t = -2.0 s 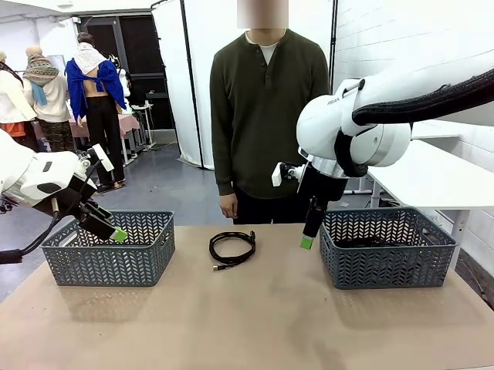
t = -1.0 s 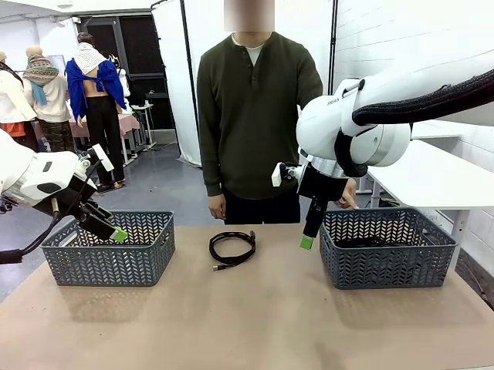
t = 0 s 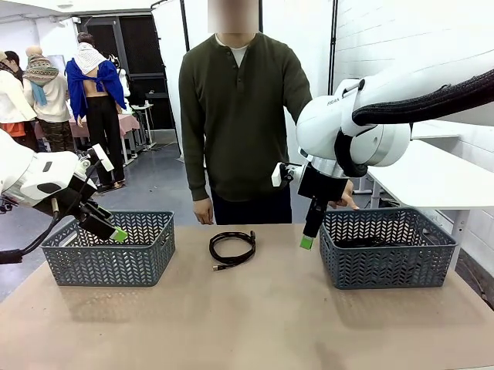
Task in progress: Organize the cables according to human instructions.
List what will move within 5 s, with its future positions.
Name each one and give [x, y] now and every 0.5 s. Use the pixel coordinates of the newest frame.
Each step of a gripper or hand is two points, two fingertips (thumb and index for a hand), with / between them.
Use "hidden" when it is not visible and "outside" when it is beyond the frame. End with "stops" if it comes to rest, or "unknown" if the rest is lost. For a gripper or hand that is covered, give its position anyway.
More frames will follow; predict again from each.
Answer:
hand on the left: [211, 221]/[208, 224] [228, 217]/[225, 220] [236, 215]/[233, 218] stops
robot's right gripper: [310, 230]/[304, 248] [306, 227]/[295, 243] [279, 217]/[256, 225] [268, 212]/[242, 218] [268, 214]/[242, 221] [268, 214]/[242, 221] [269, 215]/[241, 221] [268, 223]/[238, 225] [269, 229]/[240, 230] [271, 235]/[243, 236] [270, 235]/[242, 235]

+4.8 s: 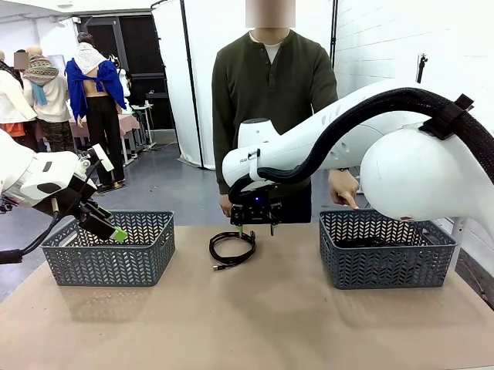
coiled black cable: [232, 249] [232, 249] [232, 249] [232, 249] [232, 249] [232, 249] [234, 249] [236, 247] [239, 243] [242, 227] [262, 216]
robot's right gripper: [271, 235]/[242, 235] [272, 237]/[243, 237] [272, 243]/[244, 242] [273, 245]/[246, 243] [275, 249]/[248, 247] [277, 252]/[250, 251] [275, 253]/[251, 251] [268, 252]/[258, 251] [263, 247]/[260, 246] [265, 226]/[262, 226] [284, 206]/[282, 208]

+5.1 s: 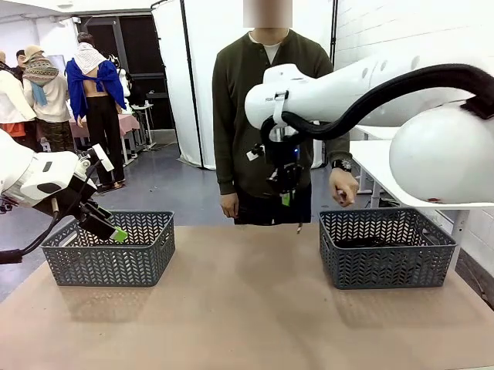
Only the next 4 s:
coiled black cable: [267, 214] [294, 209] [299, 207] [318, 203] [353, 201] [372, 206] [375, 211] [374, 213] [370, 243]
hand on the right: [340, 203]/[352, 203] [313, 208]/[320, 213] [310, 210]/[316, 214] [309, 212]/[315, 215] [311, 212]/[316, 215] [312, 212]/[316, 215] [312, 211]/[316, 215] [310, 212]/[315, 215] [308, 213]/[313, 216]
robot's right gripper: [290, 203]/[287, 204] [305, 199]/[304, 201] [304, 199]/[303, 201] [322, 191]/[321, 192] [350, 189]/[351, 191] [365, 197]/[366, 198] [366, 200]/[367, 202] [364, 203]/[365, 205] [362, 197]/[368, 206]

